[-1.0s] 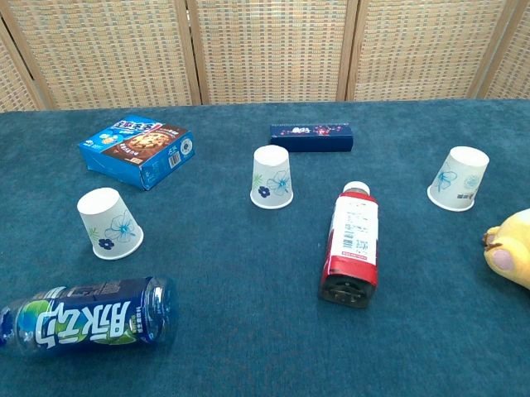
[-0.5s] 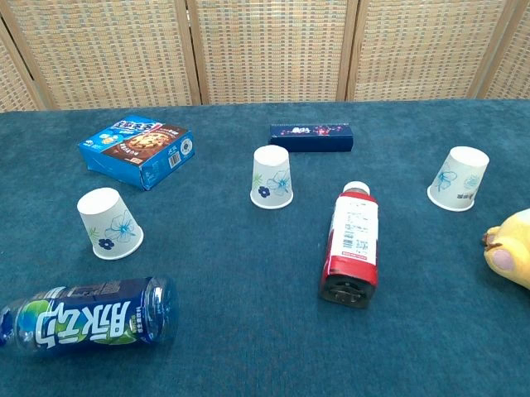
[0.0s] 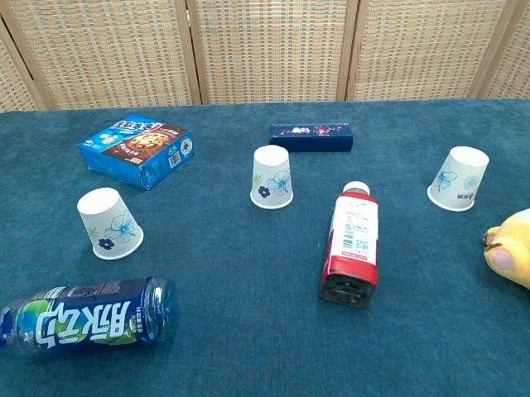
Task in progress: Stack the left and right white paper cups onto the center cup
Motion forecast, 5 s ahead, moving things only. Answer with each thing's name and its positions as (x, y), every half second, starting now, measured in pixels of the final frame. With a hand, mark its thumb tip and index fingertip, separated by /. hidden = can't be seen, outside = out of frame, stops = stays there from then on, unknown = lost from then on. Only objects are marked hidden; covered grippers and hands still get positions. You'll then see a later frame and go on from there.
white floral paper cup: (110, 224) (110, 224) (110, 224) (110, 224) (112, 223) (117, 220) (136, 165) (195, 114) (248, 119) (267, 138) (272, 174)
left robot hand: outside outside outside (51, 207)/(85, 158) (76, 218)/(104, 176) (93, 217)/(115, 180) (116, 163)/(134, 126) (177, 112)/(191, 75) (233, 115)/(248, 79) (253, 133)/(273, 96) (262, 149)/(289, 91)

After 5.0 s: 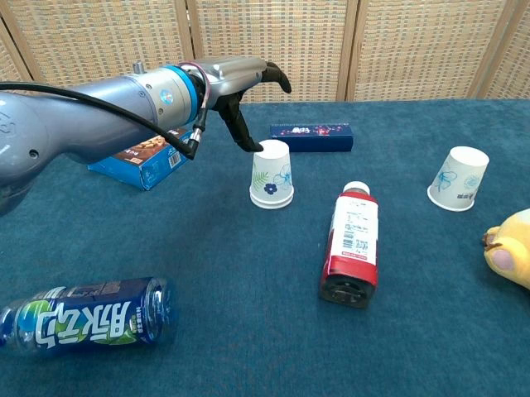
white floral paper cup: (458, 179) (458, 179) (458, 179) (458, 179) (458, 179) (458, 179) (456, 180) (435, 148) (369, 107) (304, 124) (285, 135)
left robot hand: (262, 149)/(289, 91) (156, 138)/(183, 65) outside outside outside outside outside outside outside outside outside
right robot hand: outside outside outside (484, 169)/(453, 113) (485, 178)/(458, 133) (480, 184)/(457, 147) (468, 182)/(454, 151) (447, 151)/(433, 117) (383, 110)/(369, 70) (316, 128)/(303, 87) (295, 139)/(282, 101)

